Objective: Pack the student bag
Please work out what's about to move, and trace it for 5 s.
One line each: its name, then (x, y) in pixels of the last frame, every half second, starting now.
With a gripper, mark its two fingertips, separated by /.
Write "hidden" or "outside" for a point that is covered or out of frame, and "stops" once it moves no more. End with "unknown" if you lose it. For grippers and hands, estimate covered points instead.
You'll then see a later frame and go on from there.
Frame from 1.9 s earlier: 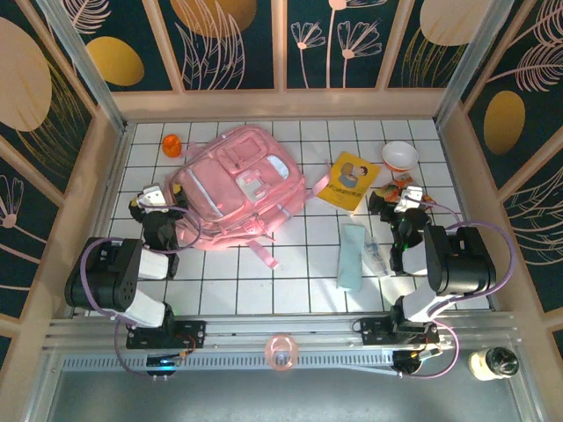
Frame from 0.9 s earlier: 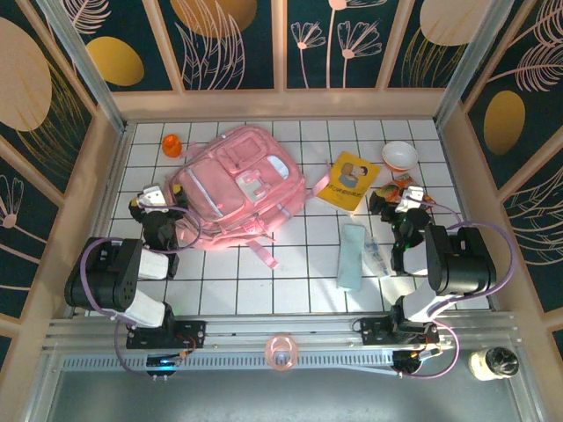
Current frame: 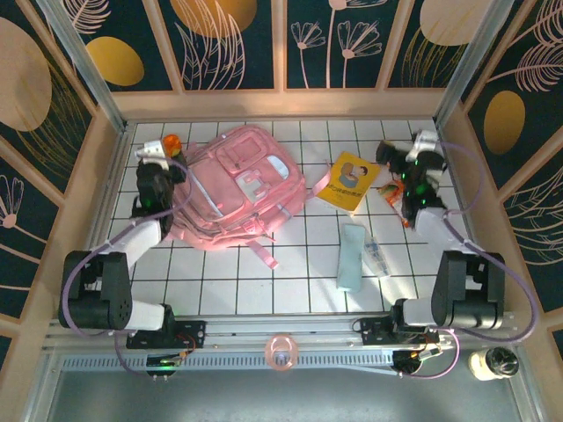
pink backpack: (237, 187) (241, 194) (247, 207) (241, 213) (235, 212) (235, 212) (235, 212) (235, 212) (233, 215) (237, 216) (239, 217)
robot's left gripper: (154, 157)/(174, 153) (198, 174)/(203, 173) (223, 216)/(227, 215) (223, 230)/(227, 228) (222, 212)/(229, 210) (236, 195)/(244, 203) (262, 230)/(266, 247) (260, 222)/(266, 243) (257, 222)/(257, 223) (240, 207)/(241, 207) (240, 209)/(240, 210)
robot's right gripper: (386, 144)/(416, 150) (313, 182)/(334, 189) (284, 212)/(302, 222) (269, 178)/(284, 188) (271, 166)/(287, 174) (302, 186)/(319, 191) (308, 195)/(326, 198) (308, 197)/(326, 200) (309, 203)/(330, 205) (303, 215)/(319, 204) (294, 222)/(305, 207)

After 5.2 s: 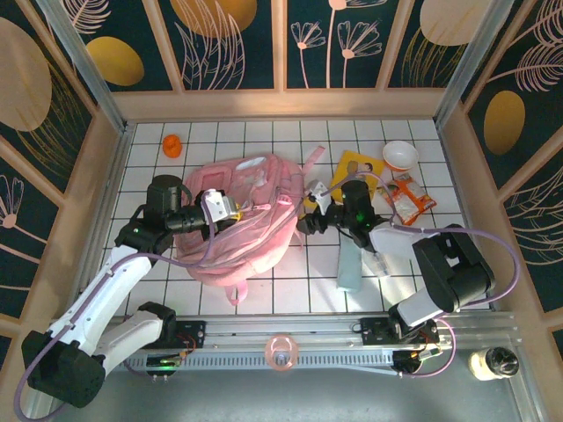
pink backpack: (240, 218) (240, 218) (240, 217) (241, 213) (237, 208) (231, 201) (225, 194) (230, 193) (237, 197) stops
robot's left gripper: (240, 209)/(241, 210) (240, 209)/(241, 210) (241, 210)/(241, 211) (238, 207)/(239, 207) (236, 192)/(236, 192) (245, 183)/(246, 183) (244, 172)/(244, 172) (250, 167)/(250, 167) (257, 173)/(258, 173) (244, 166)/(255, 172) (236, 223)/(247, 224)
robot's right gripper: (292, 218)/(301, 203) (297, 214)/(299, 210) (297, 213)/(301, 206) (299, 205)/(299, 205) (290, 213)/(290, 213) (285, 217)/(285, 217) (275, 215)/(275, 215) (254, 229)/(260, 231) (272, 206)/(284, 215) (265, 195)/(266, 196) (257, 188)/(258, 189)

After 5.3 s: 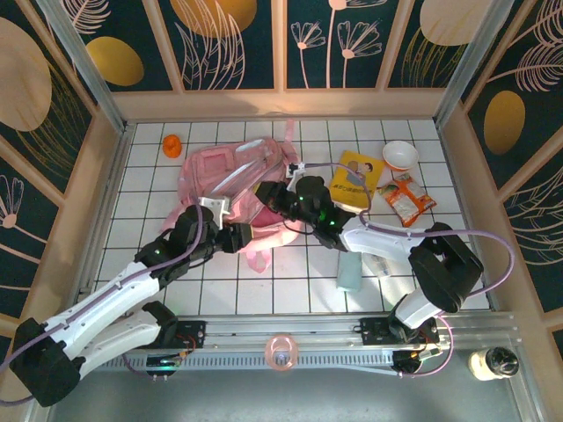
robot's left gripper: (238, 228)/(250, 228) (237, 232)/(242, 232) (238, 233)/(238, 233) (223, 229)/(224, 229) (227, 226)/(237, 225) (232, 235)/(243, 235) (235, 233)/(238, 233) (238, 233)/(238, 233) (246, 235)/(246, 235) (244, 233)/(250, 232) (235, 230)/(244, 228)
robot's right gripper: (255, 188)/(256, 189) (253, 191)/(253, 192) (253, 192)/(253, 193) (262, 189)/(262, 189) (261, 188)/(262, 188) (259, 185)/(260, 186) (256, 186)/(257, 186) (255, 190)/(256, 190) (254, 193)/(263, 196) (253, 204)/(253, 204) (249, 201)/(249, 201)

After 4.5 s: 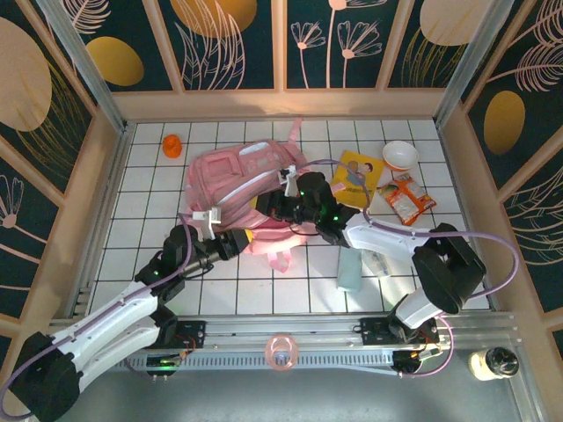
pink backpack: (249, 196) (248, 196) (249, 196) (251, 195) (255, 196) (259, 198) (258, 205) (257, 205) (240, 194) (237, 191) (245, 195)
robot's left gripper: (244, 234)/(250, 233) (235, 230)/(244, 228) (236, 232)/(245, 231) (239, 238)/(245, 238) (243, 232)/(246, 233) (225, 228)/(225, 228) (199, 212)/(199, 212) (173, 185)/(191, 179) (156, 173)/(177, 162) (177, 184)/(197, 175) (199, 191)/(214, 185)
robot's right gripper: (253, 204)/(253, 204) (249, 201)/(249, 201) (250, 201)/(251, 202) (255, 196)/(256, 197) (256, 195)/(256, 195) (262, 186)/(262, 187) (262, 172)/(263, 173) (256, 166)/(256, 167) (228, 169)/(229, 170) (253, 216)/(263, 222) (266, 226)/(279, 234)

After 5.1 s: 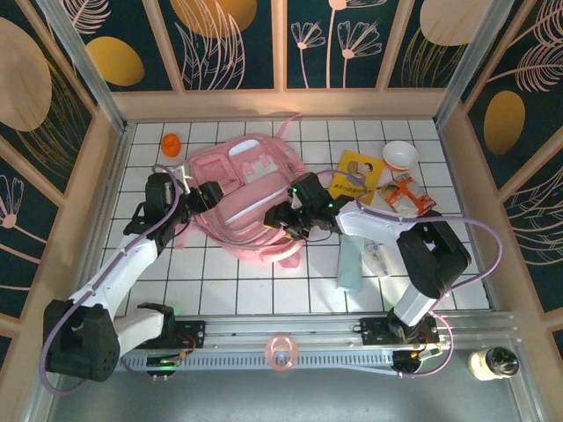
yellow book: (356, 179) (356, 179) (356, 179) (356, 179) (356, 179) (356, 179) (356, 179) (354, 178) (353, 193) stops
robot's left gripper: (206, 193)/(220, 187) (215, 240)/(227, 227) (224, 224)/(224, 223) (211, 207)/(211, 207) (186, 215)/(199, 206) (219, 162)/(234, 156) (291, 170)/(304, 169) (311, 173)/(322, 172) (314, 179)/(325, 178) (314, 197)/(324, 196) (320, 202)/(329, 201)
robot's right gripper: (266, 225)/(278, 232) (261, 220)/(272, 226) (255, 217)/(265, 223) (265, 224)/(279, 233) (298, 218)/(314, 227) (364, 184)/(377, 195) (369, 198)/(381, 206) (365, 204)/(365, 205) (362, 217)/(370, 222) (362, 210)/(370, 215) (364, 212)/(366, 213)

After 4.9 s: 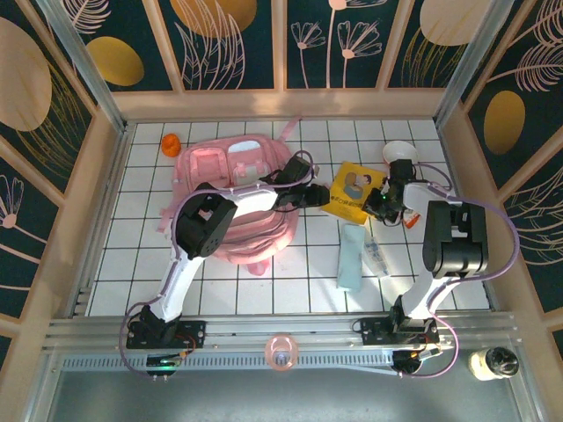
yellow book: (354, 193) (354, 192) (357, 190) (353, 191) (351, 191) (336, 195) (331, 195) (331, 195) (330, 194) (324, 188) (318, 182)
robot's left gripper: (318, 201)/(327, 200) (321, 201)/(330, 199) (327, 191)/(336, 188) (323, 191)/(332, 187) (320, 196)/(328, 192) (307, 200)/(317, 196) (303, 188)/(316, 187) (306, 187)/(319, 187) (310, 191)/(320, 190) (316, 193)/(319, 192) (304, 170)/(307, 171)
robot's right gripper: (365, 212)/(367, 214) (363, 212)/(365, 213) (362, 213)/(363, 214) (361, 214)/(361, 214) (359, 213)/(359, 213) (349, 216)/(349, 216) (347, 216)/(347, 216) (347, 216)/(347, 216) (346, 216)/(346, 216) (347, 216)/(347, 216) (360, 181)/(371, 186)

